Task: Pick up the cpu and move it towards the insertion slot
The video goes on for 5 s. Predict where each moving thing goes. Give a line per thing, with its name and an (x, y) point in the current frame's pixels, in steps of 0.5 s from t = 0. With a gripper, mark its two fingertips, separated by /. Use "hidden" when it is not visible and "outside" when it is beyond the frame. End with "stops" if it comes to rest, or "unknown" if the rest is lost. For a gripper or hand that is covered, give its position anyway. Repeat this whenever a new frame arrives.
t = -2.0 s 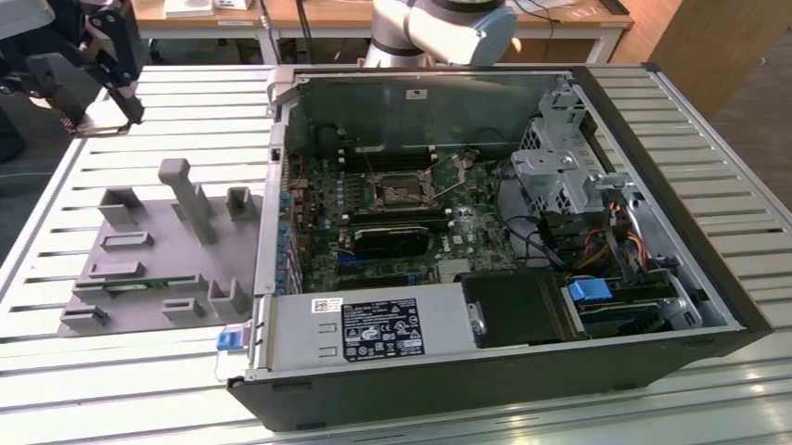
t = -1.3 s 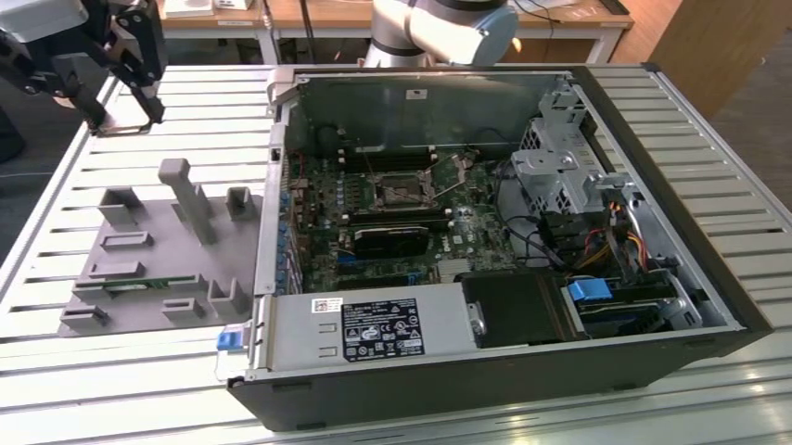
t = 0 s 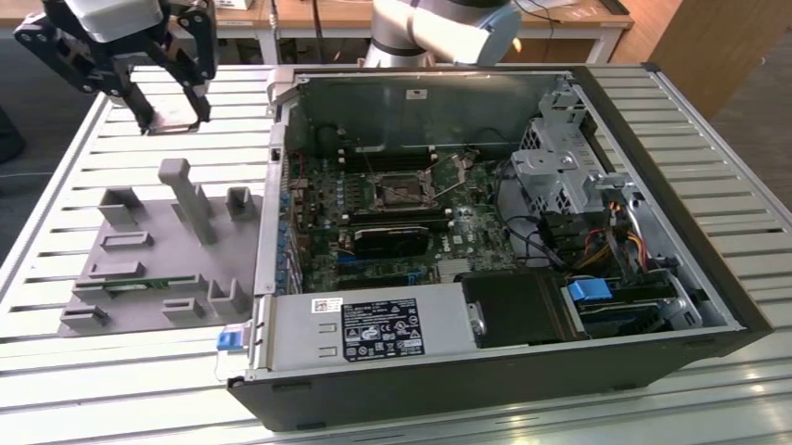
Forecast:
silver square CPU: (172, 117) (191, 117) (211, 115) (230, 114) (248, 113) (267, 112) (285, 112) (306, 111) (327, 111) (345, 111) (366, 110)
gripper: (207, 119)/(159, 125) (225, 119)/(178, 125) (243, 118)/(197, 124) (262, 117)/(216, 123) (280, 117)/(234, 123) (298, 116)/(253, 122) (317, 116)/(271, 121) (335, 115)/(290, 121) (353, 114)/(308, 120) (371, 114)/(327, 119) (390, 113)/(346, 119)

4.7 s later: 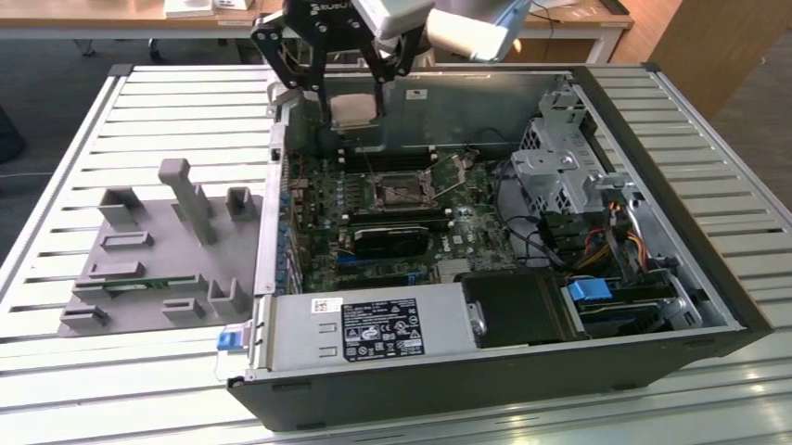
silver square CPU: (354, 110) (375, 110) (394, 110) (410, 110) (419, 111) (421, 109) (419, 104) (418, 99) (416, 95) (416, 91) (417, 87)
gripper: (378, 114)/(334, 119) (398, 113)/(354, 118) (417, 112)/(374, 118) (434, 113)/(391, 118) (442, 114)/(400, 119) (444, 115)/(402, 119) (441, 113)/(401, 116) (438, 107)/(399, 110) (436, 101)/(397, 104) (435, 95)/(397, 97) (435, 91)/(398, 93)

